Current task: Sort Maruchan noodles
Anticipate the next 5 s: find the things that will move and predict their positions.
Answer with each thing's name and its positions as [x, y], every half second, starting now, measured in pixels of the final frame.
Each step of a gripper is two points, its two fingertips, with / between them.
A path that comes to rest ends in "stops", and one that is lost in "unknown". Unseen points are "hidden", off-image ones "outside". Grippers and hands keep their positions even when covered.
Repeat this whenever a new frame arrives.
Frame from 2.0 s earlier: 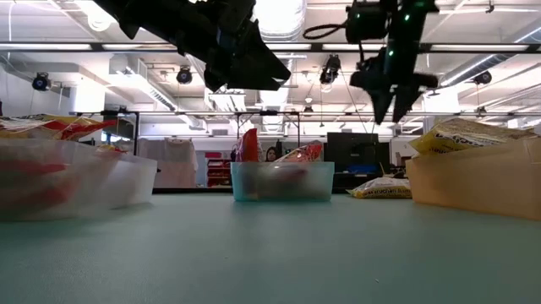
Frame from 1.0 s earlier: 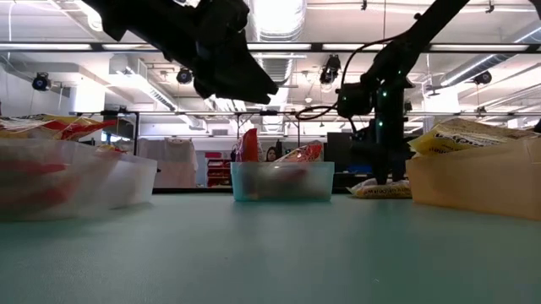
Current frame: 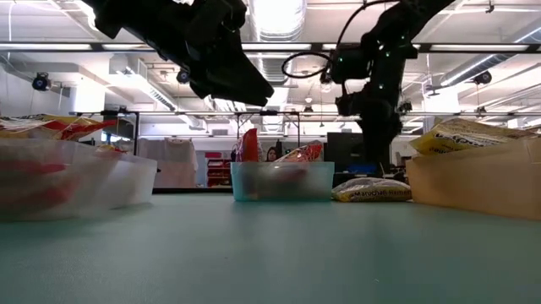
yellow Maruchan noodle packet: [373, 190] [372, 189] [386, 192] [406, 195] [399, 196] [389, 197] [374, 197] [359, 198] [362, 198] stops
orange bin with yellow packets: [482, 177] [483, 177] [489, 177] [494, 177] stops
robot's left gripper: [265, 102]/[270, 94] [265, 101]/[271, 93] [265, 101]/[270, 93] [263, 106]/[267, 98] [260, 109]/[267, 100] [260, 143]/[272, 130] [275, 159]/[290, 143] [267, 178]/[284, 163] [265, 180]/[282, 166] [282, 194]/[300, 178] [297, 199]/[314, 181]
robot's right gripper: [367, 161]/[372, 162] [374, 184]/[380, 182] [382, 168]/[380, 183] [392, 159]/[390, 179] [351, 155]/[341, 171] [396, 159]/[390, 173] [383, 190]/[376, 195] [388, 168]/[379, 176] [390, 202]/[381, 200] [408, 208]/[397, 206] [407, 209]/[396, 207]

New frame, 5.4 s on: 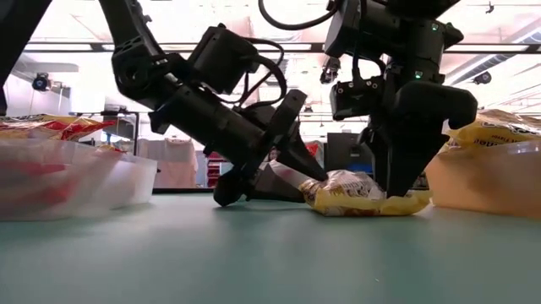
yellow Maruchan noodle packet: [364, 195] [367, 195] [372, 194] [376, 188] [378, 177] [381, 164] [386, 146] [396, 136] [407, 138] hidden hidden
robot's left gripper: [306, 198]/[323, 180] [319, 194]/[334, 178] [326, 187]/[333, 178] [333, 177]/[337, 171] [342, 145]/[343, 142] [348, 129]/[348, 126] [354, 105]/[355, 102] [354, 105]/[354, 101] [344, 117]/[345, 100] [328, 113]/[329, 94] [328, 100]/[328, 80]
robot's right gripper: [392, 206]/[379, 205] [387, 205]/[375, 204] [401, 179]/[389, 186] [370, 113]/[365, 125] [371, 123]/[366, 136] [377, 119]/[369, 141] [370, 105]/[360, 136] [377, 112]/[370, 130] [410, 118]/[402, 130] [460, 65]/[452, 79] outside

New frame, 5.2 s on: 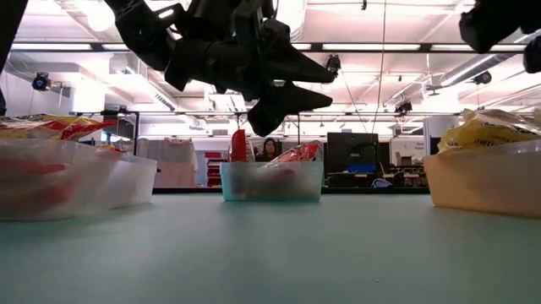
robot's left gripper: [329, 99]/[330, 80] [281, 57]/[280, 39] [188, 31]/[182, 14] [172, 54]/[166, 40] [176, 82]/[173, 71] [177, 93]/[174, 83] [177, 94]/[174, 84] [176, 97]/[173, 88] [174, 89]/[171, 80] [155, 33]/[150, 18] outside
robot's right gripper: outside [445, 60]/[435, 71] [423, 51]/[414, 65] [421, 66]/[412, 81] [421, 90]/[411, 102] [428, 101]/[416, 114] [434, 102]/[420, 116] [427, 108]/[417, 120] [427, 104]/[417, 117] [431, 52]/[420, 73] [439, 26]/[426, 51]

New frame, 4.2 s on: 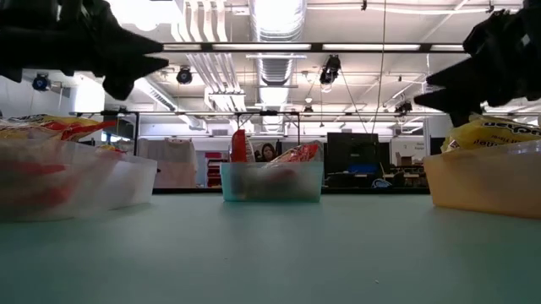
robot's left gripper: [169, 64]/[165, 53] [143, 14]/outside outside [128, 4]/outside [133, 10]/outside [141, 24]/[135, 9] [148, 34]/[143, 20] [154, 45]/[149, 31] [159, 57]/[156, 44] [163, 67]/[160, 56] [166, 78]/[163, 68]
robot's right gripper: [427, 83]/[417, 99] [434, 42]/[421, 65] [443, 17]/[429, 43] stops

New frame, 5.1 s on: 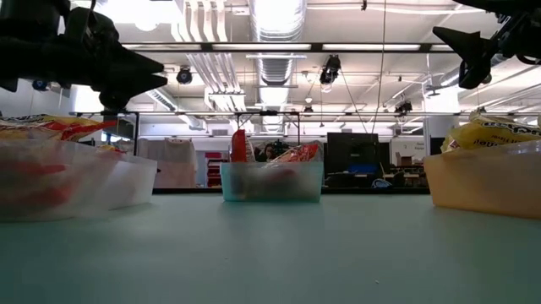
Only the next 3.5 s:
robot's left gripper: [167, 81]/[164, 70] [169, 95]/[167, 86] [170, 113]/[168, 106] [169, 135]/[167, 129] [165, 156]/[164, 153] [171, 158]/[170, 155] [175, 153]/[174, 148] [175, 152]/[174, 148]

